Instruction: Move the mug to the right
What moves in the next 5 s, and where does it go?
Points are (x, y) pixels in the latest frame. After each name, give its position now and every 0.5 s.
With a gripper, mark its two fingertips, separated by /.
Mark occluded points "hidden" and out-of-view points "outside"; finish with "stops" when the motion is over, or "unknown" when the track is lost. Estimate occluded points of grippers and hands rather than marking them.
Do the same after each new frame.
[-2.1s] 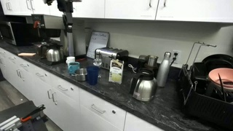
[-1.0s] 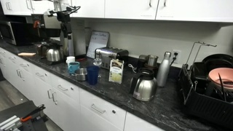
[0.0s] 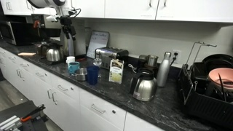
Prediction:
white mug: (71, 61) (71, 61) (71, 61) (71, 61) (71, 61) (71, 61) (71, 61) (70, 61) (71, 59) (71, 57) (78, 54)
gripper: (75, 40)/(69, 39) (75, 44)/(68, 43) (76, 44)/(69, 44) (75, 48)/(68, 48) (77, 53)/(69, 53) (79, 55)/(72, 55) (78, 57)/(71, 57) (76, 59)/(71, 59) (73, 61)/(72, 61) (74, 58)/(74, 58) (80, 52)/(80, 52)

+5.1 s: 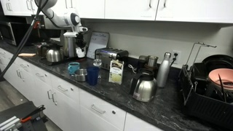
white mug: (80, 52) (84, 49) (83, 47) (90, 47) (97, 46) (99, 46) (102, 46) (107, 46) (109, 46) (111, 46) (111, 48)
gripper: (83, 51)/(83, 51) (87, 46)/(87, 46) (86, 46)/(86, 46) (90, 46)/(90, 46) (99, 44)/(99, 44) (100, 44)/(100, 44) (101, 44)/(101, 44) (107, 45)/(107, 45) (107, 44)/(107, 44) (107, 45)/(107, 45) (109, 45)/(109, 45)

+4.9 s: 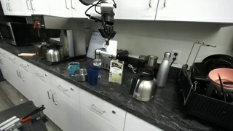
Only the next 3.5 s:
white mug: (111, 47) (111, 56) (108, 66) (105, 75) (104, 83) stops
gripper: (108, 45)/(109, 45) (108, 53)/(109, 53) (100, 64)/(100, 64) (99, 74)/(99, 74) (100, 80)/(100, 80) (101, 80)/(102, 80) (99, 79)/(105, 79) (99, 71)/(111, 72)

